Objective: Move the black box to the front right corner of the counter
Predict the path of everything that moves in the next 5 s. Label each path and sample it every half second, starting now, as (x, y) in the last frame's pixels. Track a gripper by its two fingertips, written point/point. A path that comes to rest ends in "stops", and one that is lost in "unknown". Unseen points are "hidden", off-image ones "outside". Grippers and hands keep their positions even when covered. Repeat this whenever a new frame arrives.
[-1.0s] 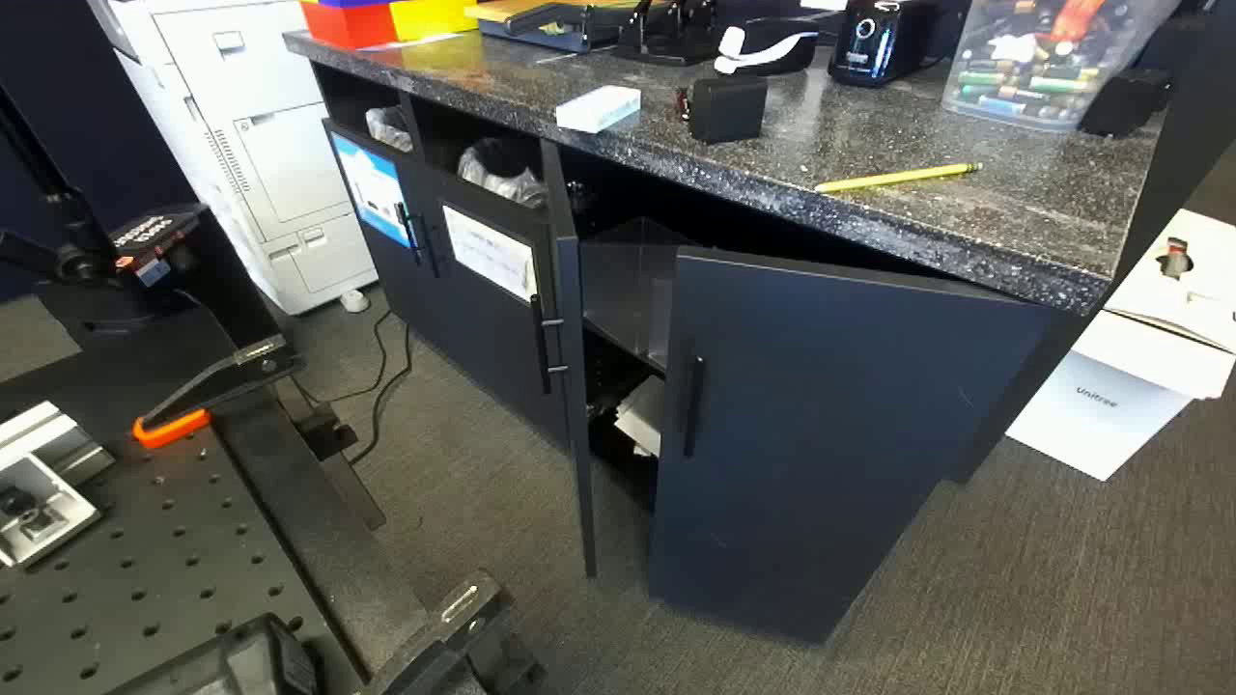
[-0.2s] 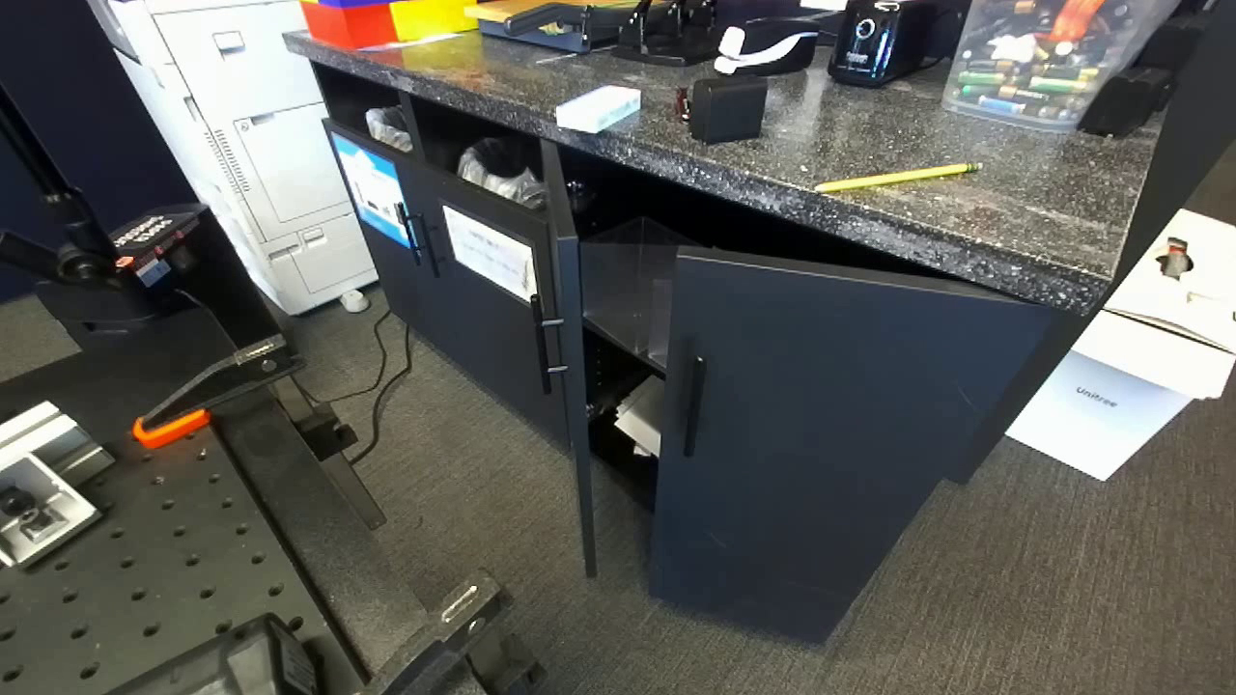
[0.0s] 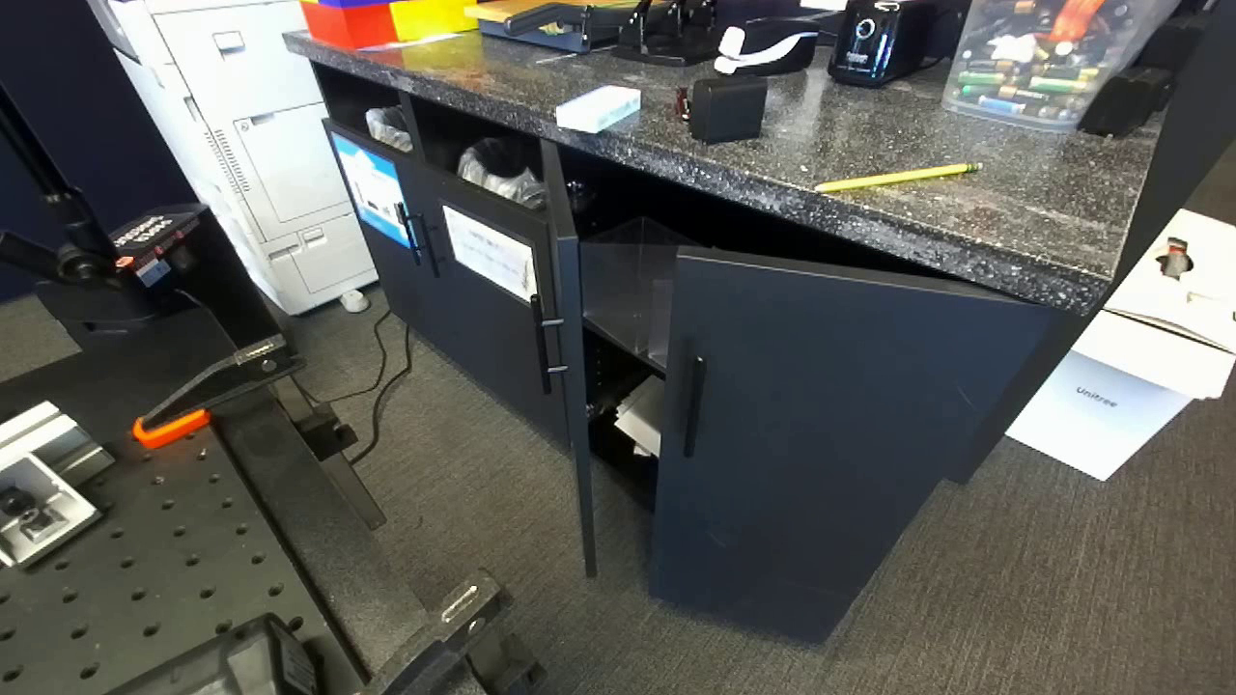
black box: (726, 108) (726, 108) (726, 108) (726, 108) (726, 108) (726, 108) (729, 107) (770, 86) (905, 35) (1074, 89) (1092, 179)
black robot gripper: outside outside (724, 86)/(643, 49) (742, 66)/(673, 30) (752, 63)/(691, 32) (747, 86)/(691, 64) (727, 126)/(718, 95) (771, 105)/(764, 76) (915, 58)/(897, 25) (1093, 123)/(1060, 75) (1112, 215)/(1076, 160)

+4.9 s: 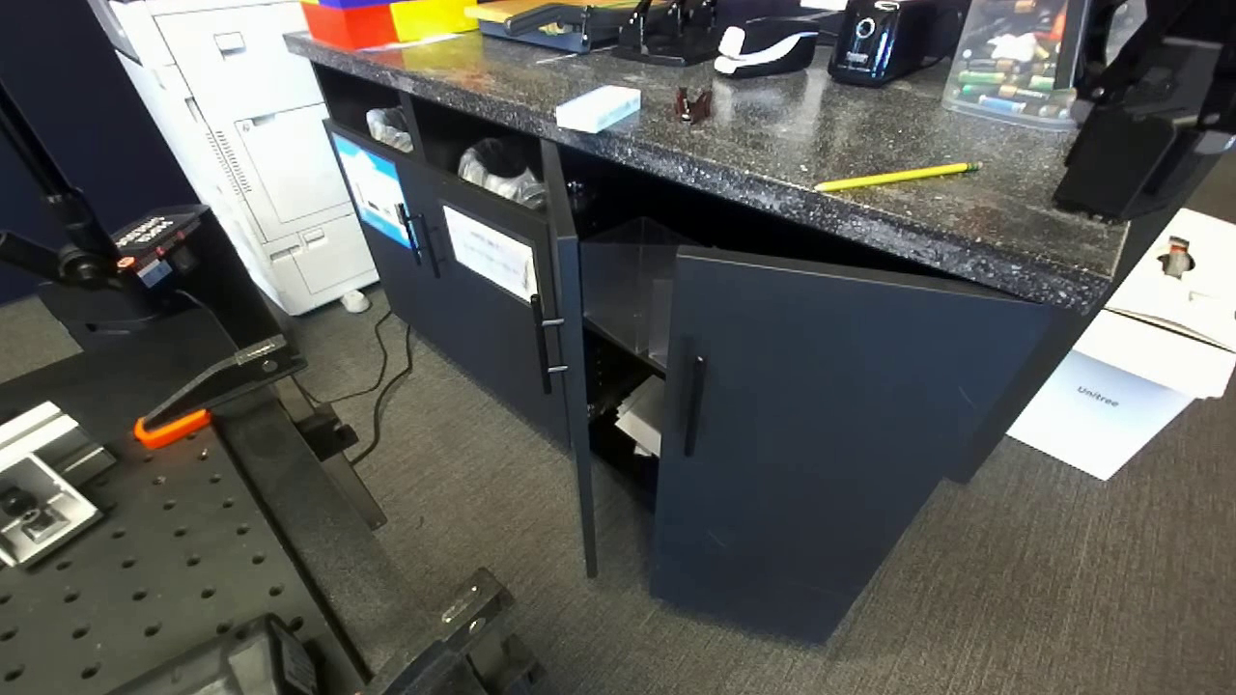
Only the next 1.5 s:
black box: (1112, 166) (1050, 206) (1052, 213) (1062, 214)
black robot gripper: (1134, 203)/(1095, 147) (1068, 241)/(1036, 188) (1072, 246)/(1036, 193) (1083, 241)/(1045, 191)

